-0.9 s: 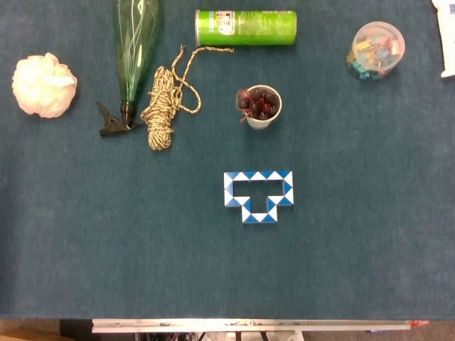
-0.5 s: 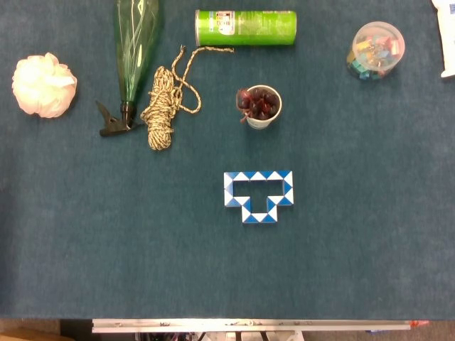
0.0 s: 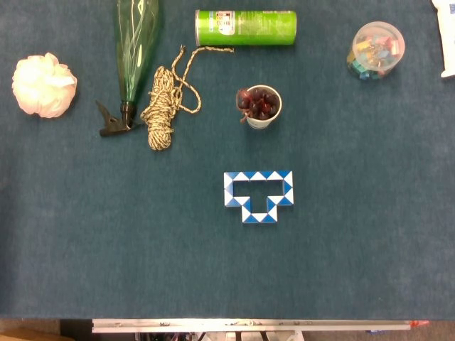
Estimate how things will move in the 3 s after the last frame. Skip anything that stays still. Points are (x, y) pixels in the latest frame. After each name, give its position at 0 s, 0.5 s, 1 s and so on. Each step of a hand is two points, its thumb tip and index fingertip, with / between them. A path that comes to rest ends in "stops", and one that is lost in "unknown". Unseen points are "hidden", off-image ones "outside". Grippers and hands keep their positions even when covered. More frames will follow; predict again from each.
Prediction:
five-fingered robot hand: outside outside outside outside (396, 105)/(365, 56) (370, 105)/(337, 59) (341, 115)/(302, 77)

